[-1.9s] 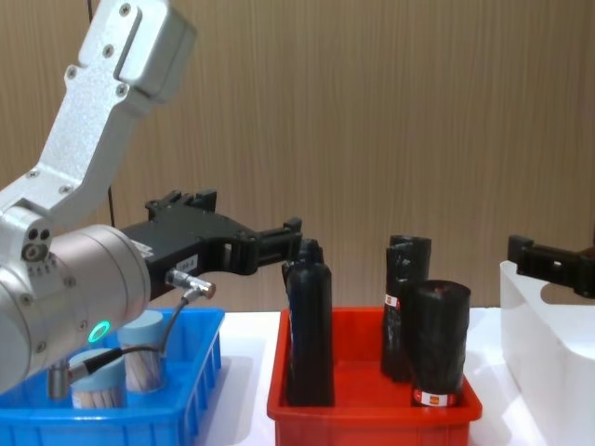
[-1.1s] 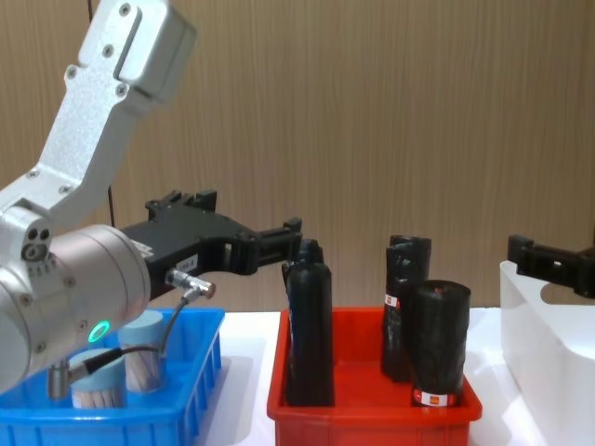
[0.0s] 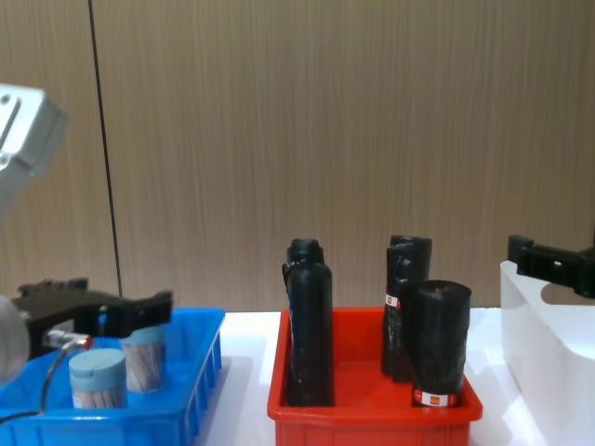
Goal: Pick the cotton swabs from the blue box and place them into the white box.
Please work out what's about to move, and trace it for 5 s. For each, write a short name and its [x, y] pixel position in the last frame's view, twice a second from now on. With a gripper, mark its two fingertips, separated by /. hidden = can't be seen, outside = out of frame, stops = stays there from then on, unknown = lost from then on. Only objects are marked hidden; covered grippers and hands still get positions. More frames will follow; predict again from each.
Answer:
clear cotton swab jar with blue lid: [99, 391] [99, 391] [99, 391] [100, 391] [101, 390] [107, 380] [133, 339] [174, 286] [221, 270] [275, 282] [309, 300]
left gripper: [82, 288]/[166, 303] [50, 324]/[134, 336] [40, 345]/[121, 354] [61, 357]/[126, 366] [76, 365]/[128, 373] [83, 355]/[133, 363] [104, 310]/[155, 319] [143, 255]/[195, 265] [188, 235]/[240, 248] [239, 241]/[290, 258] [270, 252]/[321, 274]

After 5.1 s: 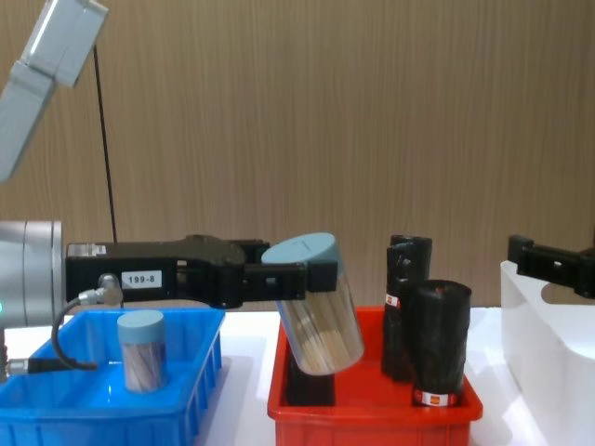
clear cotton swab jar with blue lid: [314, 304] [321, 308] [323, 308] [323, 309] [324, 309] [324, 309] [324, 309] [322, 310] [318, 311] [312, 313] [305, 311]
right gripper: [516, 248]/[593, 237] [514, 248]/[593, 236] [496, 253]/[574, 235] [465, 275]/[528, 249] [421, 312]/[473, 277] [378, 345]/[421, 306] [342, 361]/[386, 318] [315, 359]/[366, 317] [299, 351]/[351, 312] [286, 343]/[337, 307] [282, 336]/[329, 302]

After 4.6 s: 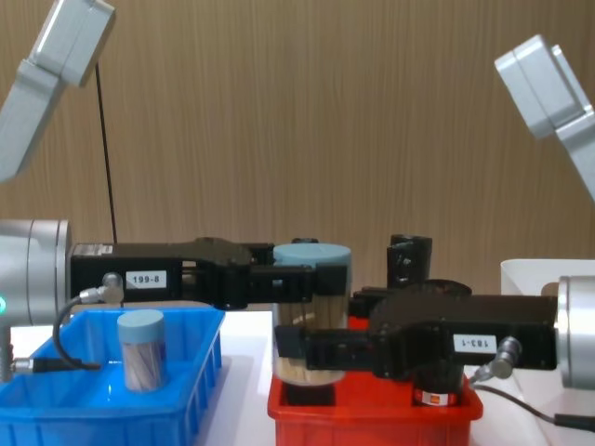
clear cotton swab jar with blue lid: [311, 313] [304, 311] [296, 309] [299, 317] [309, 331] [340, 342] [393, 345] [470, 332] [561, 300] hidden hidden
left gripper: [285, 257]/[337, 280] [285, 258]/[337, 281] [285, 259]/[337, 282] [287, 257]/[339, 284] [296, 257]/[340, 284] stops
right gripper: [284, 342]/[336, 307] [281, 335]/[327, 301] [278, 328]/[319, 295] [282, 328]/[322, 297] [293, 331]/[334, 302] [326, 340]/[367, 314] [380, 343]/[421, 318] [461, 328]/[500, 306] [549, 298]/[589, 281] outside outside

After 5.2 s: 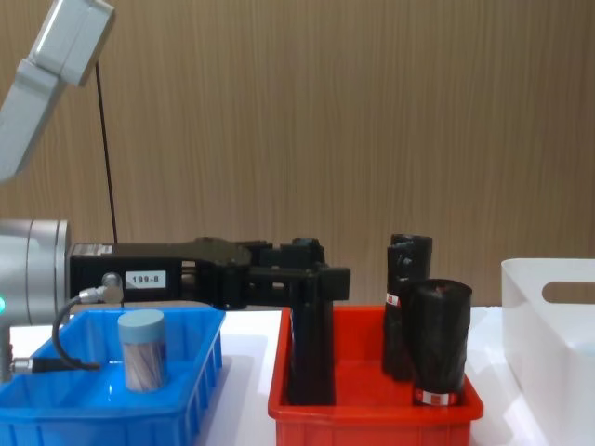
left gripper: [298, 256]/[340, 283] [298, 256]/[340, 283] [298, 257]/[341, 284] [292, 257]/[344, 287] [280, 250]/[340, 281] [267, 243]/[336, 274] [248, 229]/[324, 259] [224, 209]/[306, 238] [216, 203]/[300, 232] [212, 200]/[297, 228] [211, 201]/[297, 228]
right gripper: outside outside [591, 243]/[593, 237] [571, 251]/[593, 242] [546, 249]/[593, 240] [521, 248]/[593, 237] [516, 248]/[593, 237] [516, 248]/[593, 237] [511, 253]/[592, 240] [505, 258]/[587, 244] [468, 290]/[555, 274]

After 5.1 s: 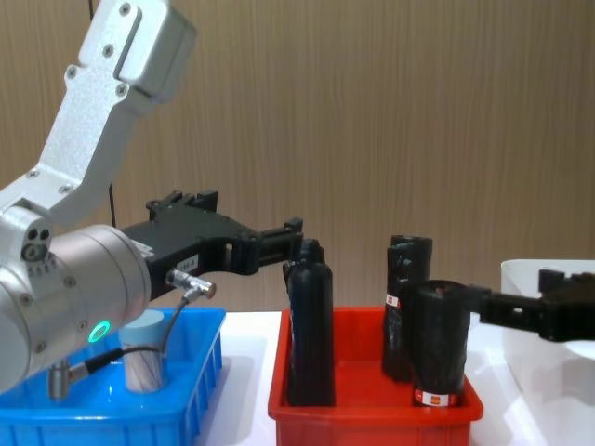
black bag roll with red label: [438, 361] [438, 361] [438, 361] [435, 361] [444, 336] [476, 274] [509, 212] [541, 215] [574, 261] [592, 308] [590, 358]
right gripper: [459, 297]/[547, 282] [441, 319]/[516, 300] [417, 316]/[479, 298] [403, 311]/[453, 296] [416, 282]/[460, 269] [451, 217]/[496, 207] [487, 152]/[532, 144] [525, 146]/[559, 140] [566, 180]/[582, 175] [589, 201]/[593, 197] [587, 203]/[593, 199]

